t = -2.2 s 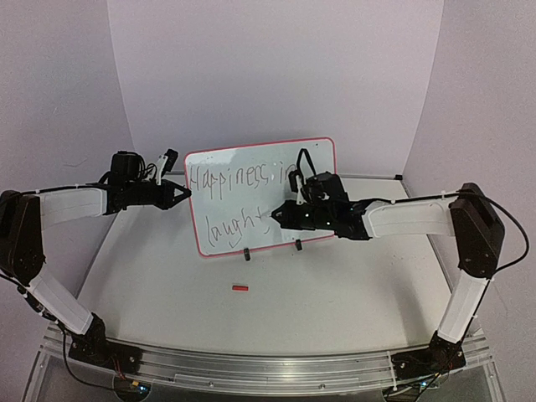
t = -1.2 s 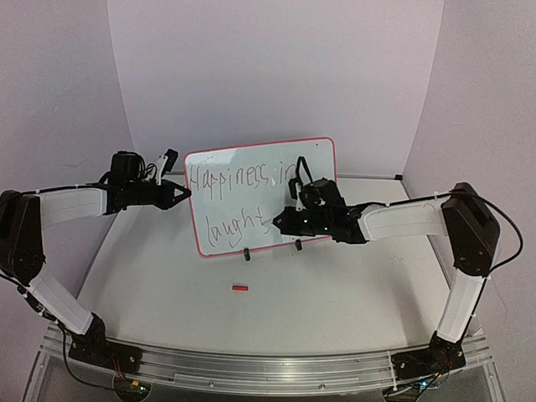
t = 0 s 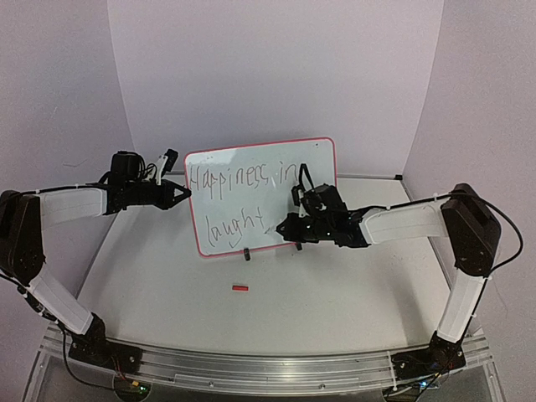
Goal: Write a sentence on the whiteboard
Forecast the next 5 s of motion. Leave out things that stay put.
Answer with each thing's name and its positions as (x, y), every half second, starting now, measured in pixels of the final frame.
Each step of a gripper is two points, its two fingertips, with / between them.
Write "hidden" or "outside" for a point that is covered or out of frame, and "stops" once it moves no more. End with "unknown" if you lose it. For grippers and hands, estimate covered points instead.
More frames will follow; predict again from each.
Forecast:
white marker pen: (286, 229) (288, 220) (289, 217) (291, 216) (294, 212) (291, 209) (289, 217) (295, 221) (300, 209) (300, 212) (302, 220)
right gripper: (276, 230)/(276, 227) (277, 222)/(278, 218) (278, 218)/(279, 215) (280, 217)/(281, 214) (283, 213)/(284, 210) (280, 211)/(281, 207) (278, 219)/(279, 216) (284, 222)/(284, 219) (289, 210)/(290, 206) (289, 214)/(290, 210) (291, 222)/(292, 219)

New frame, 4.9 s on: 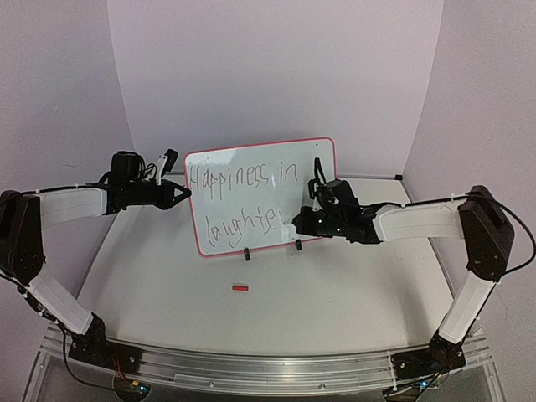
white marker pen: (302, 221) (301, 218) (301, 217) (302, 215) (304, 214) (312, 213) (311, 221) (310, 220) (313, 215) (316, 219) (317, 231)
left gripper: (191, 194)/(191, 191) (191, 194)/(191, 191) (191, 194)/(191, 191) (191, 194)/(191, 191) (191, 194)/(191, 191) (191, 194)/(191, 191) (191, 194)/(191, 191) (191, 195)/(191, 192) (190, 201)/(190, 197) (200, 226)/(200, 221) (219, 267)/(218, 261)
right gripper: (291, 223)/(292, 219) (290, 220)/(291, 217) (290, 218)/(291, 215) (291, 217)/(292, 213) (293, 215)/(294, 212) (301, 215)/(302, 212) (300, 223)/(301, 219) (300, 221)/(300, 218) (304, 217)/(305, 213) (308, 221)/(308, 217) (312, 233)/(312, 229)

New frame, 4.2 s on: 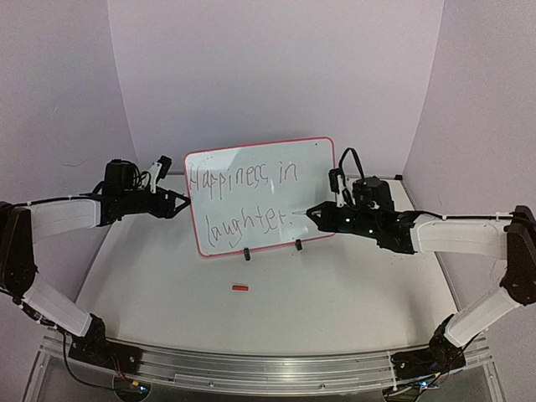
white marker pen: (315, 214) (316, 225) (318, 236) (319, 242) (319, 243) (318, 244) (310, 253) (303, 262) (298, 267) (294, 269) (291, 271)
red marker cap: (240, 288) (240, 288) (240, 288) (240, 288) (240, 288) (241, 288) (245, 287) (250, 287) (258, 284) (261, 284) (261, 287)
left gripper: (190, 203)/(190, 199) (209, 245)/(208, 240) (227, 286)/(227, 280) (240, 295)/(240, 289) (243, 293)/(243, 288) (242, 294)/(242, 289) (245, 293)/(245, 288) (247, 292)/(247, 287) (253, 289)/(253, 284) (256, 289)/(256, 285) (256, 292)/(256, 287)
right gripper: (306, 214)/(307, 211) (310, 226)/(310, 223) (314, 238)/(314, 234) (315, 244)/(315, 240) (316, 245)/(316, 241) (315, 246)/(315, 242) (308, 255)/(308, 251) (302, 264)/(301, 260) (297, 268)/(296, 264) (293, 270)/(292, 266) (290, 272)/(289, 267)

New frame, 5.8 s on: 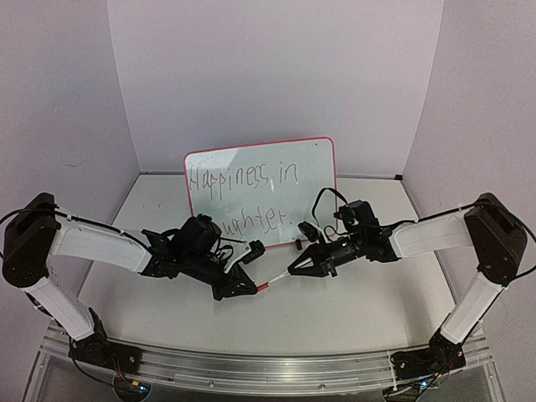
white marker pen: (290, 271) (290, 271) (290, 271) (290, 271) (290, 271) (289, 271) (288, 271) (287, 271) (291, 275) (302, 277) (309, 277)
red marker cap: (261, 287) (261, 286) (261, 286) (262, 285) (263, 284) (266, 283) (268, 281) (270, 280) (273, 283) (282, 283) (290, 281)
left gripper: (256, 292)/(256, 288) (256, 291)/(256, 287) (256, 291)/(256, 287) (257, 290)/(257, 286) (259, 290)/(258, 286) (261, 288)/(261, 284) (263, 287)/(263, 283) (266, 284)/(264, 280) (270, 265)/(261, 252) (236, 244)/(228, 233) (191, 231)/(181, 220)
right gripper: (289, 273)/(287, 269) (289, 273)/(287, 269) (289, 273)/(287, 269) (289, 273)/(287, 269) (289, 273)/(287, 269) (288, 273)/(287, 269) (286, 274)/(285, 269) (285, 274)/(283, 269) (289, 277)/(287, 272) (311, 278)/(299, 271) (354, 263)/(330, 254)

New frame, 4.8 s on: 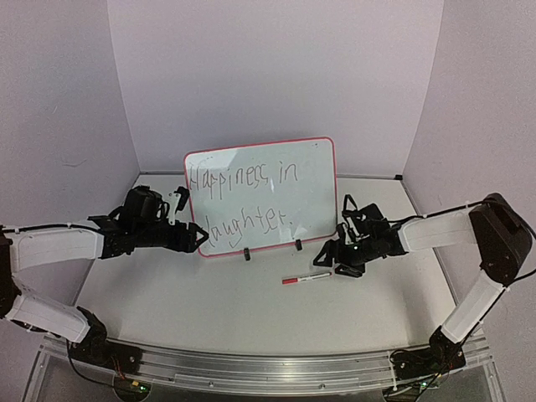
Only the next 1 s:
left gripper: (209, 236)/(199, 226) (159, 222)/(148, 209) (137, 212)/(133, 191)
right gripper: (335, 271)/(313, 264) (388, 248)/(361, 237) (403, 244)/(391, 237)

